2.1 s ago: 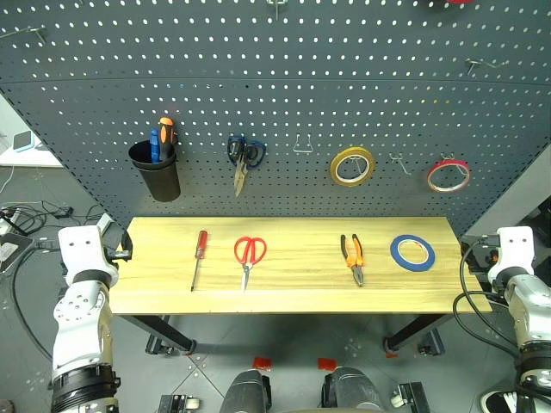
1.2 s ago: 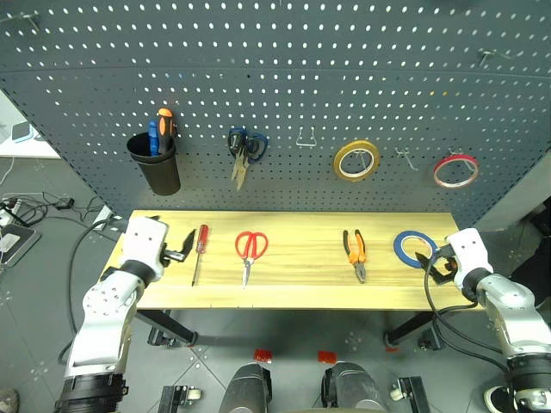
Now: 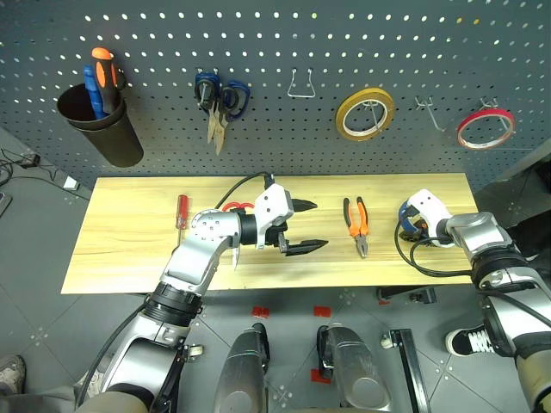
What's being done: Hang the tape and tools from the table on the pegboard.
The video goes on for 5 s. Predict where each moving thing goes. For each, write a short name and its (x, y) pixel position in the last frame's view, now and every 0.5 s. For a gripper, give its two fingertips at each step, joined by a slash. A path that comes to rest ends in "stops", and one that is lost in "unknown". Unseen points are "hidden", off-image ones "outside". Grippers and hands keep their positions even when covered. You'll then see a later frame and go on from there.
blue tape roll: (421, 217) (426, 225) (422, 184) (419, 140) (416, 123) stops
orange and black pliers: (357, 226) (362, 227) (357, 225) (355, 225) (354, 224) (352, 223) (351, 223) (327, 146) (302, 69) (291, 27) (297, 44)
left gripper: (318, 206)/(329, 242) (317, 177)/(337, 210) (315, 162)/(339, 194) (315, 154)/(341, 186) (294, 170)/(315, 202) (269, 192)/(284, 224) (250, 209)/(260, 242) (236, 176)/(259, 206) (223, 144)/(258, 169) (217, 113)/(259, 134) (216, 108)/(259, 128)
right gripper: (402, 235)/(422, 225) (414, 244)/(426, 237) (406, 205)/(417, 197) (397, 160)/(410, 150) (367, 175)/(399, 161) (349, 202)/(380, 195) (337, 224)/(362, 222) (310, 147)/(335, 147) (284, 71)/(308, 71) (272, 27)/(294, 29) (278, 43)/(301, 45)

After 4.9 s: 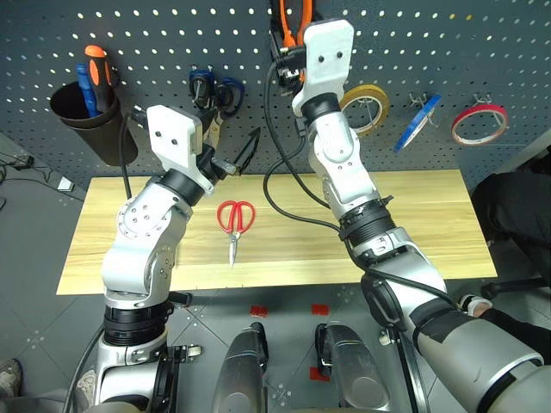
orange and black pliers: (297, 41) (294, 57) (300, 61) (305, 60) (305, 60) (306, 60) (303, 59) (307, 59) stops
red-handled scissors: (235, 228) (238, 227) (238, 227) (238, 227) (238, 227) (238, 227) (240, 231) (257, 225) (249, 179) (219, 137) (212, 124)
left gripper: (217, 108)/(260, 127) (214, 110)/(257, 129) (210, 160)/(250, 172) (205, 216)/(240, 219) (208, 237)/(237, 240) (223, 242)/(235, 241) (231, 245)/(238, 246) (243, 240)/(248, 244) (232, 196)/(238, 200) (204, 161)/(212, 165) (197, 150)/(210, 156)
right gripper: (278, 40)/(301, 41) (278, 59)/(301, 59) (278, 114)/(313, 105) (282, 175)/(320, 154) (275, 243)/(296, 213) (277, 247)/(298, 217) (285, 241)/(307, 213) (281, 220)/(304, 188) (281, 209)/(306, 175) (279, 183)/(308, 146) (276, 175)/(306, 139)

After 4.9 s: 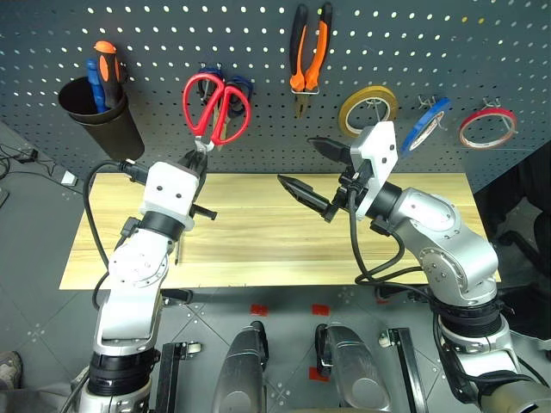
blue tape roll: (425, 127) (424, 126) (424, 125) (430, 113) (434, 109) (435, 116) (422, 131) (416, 142) (413, 142) (410, 142) (408, 142)
orange and black pliers: (308, 59) (306, 59) (307, 59) (306, 44) (306, 38) (312, 45) (311, 65) (312, 79) (310, 81) (308, 82) (306, 84)
red-handled scissors: (212, 126) (214, 116) (215, 116) (211, 107) (208, 103) (214, 106) (223, 120) (227, 128) stops
red-handled screwdriver: (180, 224) hidden (181, 223) (174, 217) (172, 217) (168, 211) (137, 137) (91, 45) (89, 34) (94, 57) (102, 95)
left gripper: (198, 150)/(207, 153) (194, 151)/(226, 166) (155, 231)/(195, 232) (156, 216)/(187, 214) (169, 206)/(184, 207) (164, 202)/(177, 204) (128, 133)/(147, 138) (75, 22)/(105, 28) (72, 6)/(99, 12) (74, 25)/(109, 33) (75, 64)/(129, 79)
right gripper: (277, 176)/(307, 139) (270, 173)/(301, 135) (257, 228)/(281, 195) (243, 214)/(270, 185) (247, 208)/(274, 180) (249, 200)/(274, 162) (247, 175)/(278, 136) (238, 151)/(274, 108) (224, 142)/(260, 98) (216, 138)/(253, 95) (212, 140)/(249, 98)

